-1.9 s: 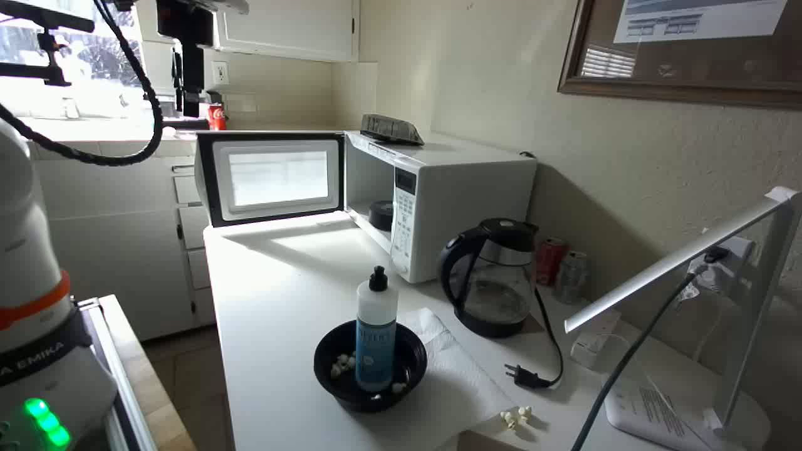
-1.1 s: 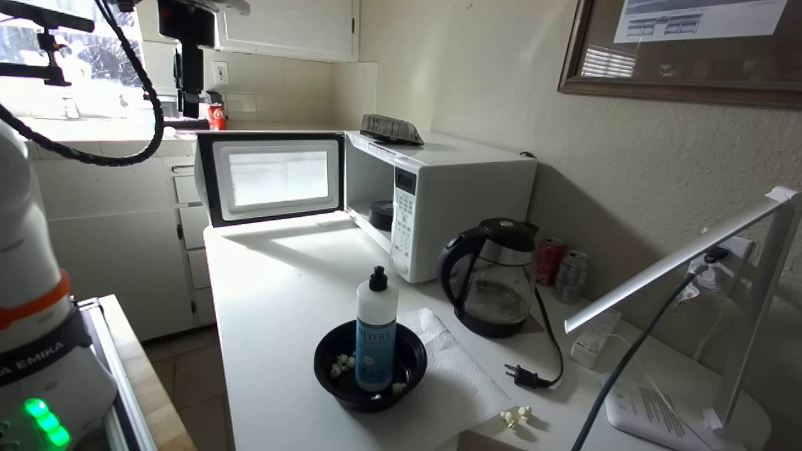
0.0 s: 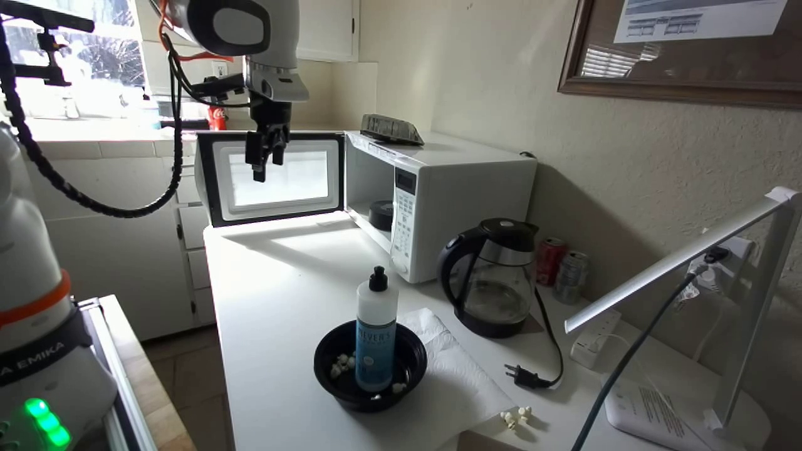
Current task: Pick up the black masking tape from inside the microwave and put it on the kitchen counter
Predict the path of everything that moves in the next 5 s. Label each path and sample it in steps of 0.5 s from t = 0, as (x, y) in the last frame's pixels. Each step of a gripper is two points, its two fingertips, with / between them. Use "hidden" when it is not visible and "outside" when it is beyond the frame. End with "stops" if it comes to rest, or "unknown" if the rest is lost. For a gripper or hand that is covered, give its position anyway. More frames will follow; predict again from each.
gripper: (261, 181)/(278, 165) (278, 183)/(296, 165) (283, 197)/(303, 179) (296, 195)/(316, 176) (322, 201)/(341, 180) (322, 201)/(341, 180) (335, 190)/(351, 168) (336, 182)/(348, 160) (337, 203)/(349, 182) (338, 204)/(350, 183) (340, 194)/(355, 173)

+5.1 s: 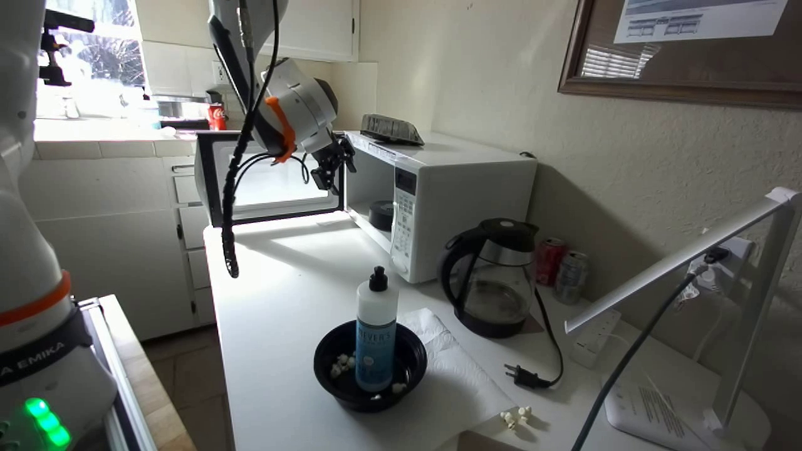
gripper: (339, 194)/(354, 173) (337, 197)/(352, 176) (351, 195)/(369, 175) (348, 209)/(367, 192) (360, 215)/(380, 197) (364, 219)/(382, 200) (370, 222)/(386, 202) (370, 220)/(385, 200) (371, 223)/(384, 207) stops

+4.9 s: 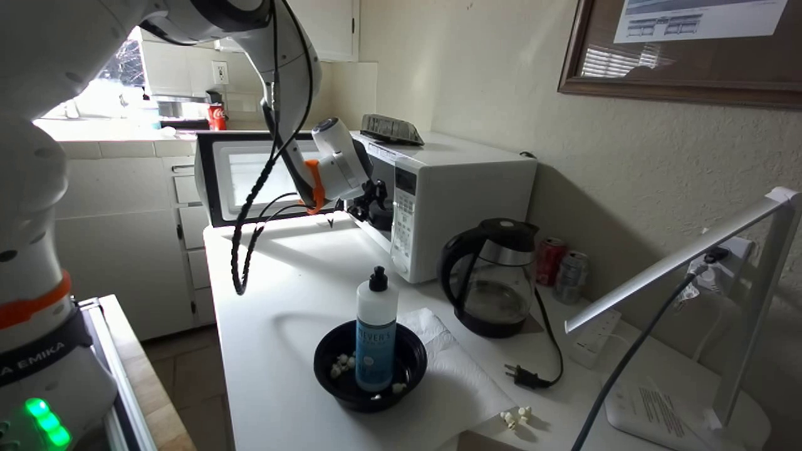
black tape roll: (390, 215) (381, 208) (358, 203) (322, 224) (311, 243) (309, 251) (308, 259) (308, 266) (314, 248) (316, 280) (314, 304)
gripper: (373, 222)/(383, 211) (366, 216)/(376, 205) (341, 212)/(350, 200) (298, 230)/(311, 218) (279, 246)/(296, 235) (274, 239)/(291, 228) (267, 255)/(286, 245) (273, 260)/(292, 253) (280, 243)/(300, 236) (277, 225)/(297, 217) (284, 220)/(305, 211)

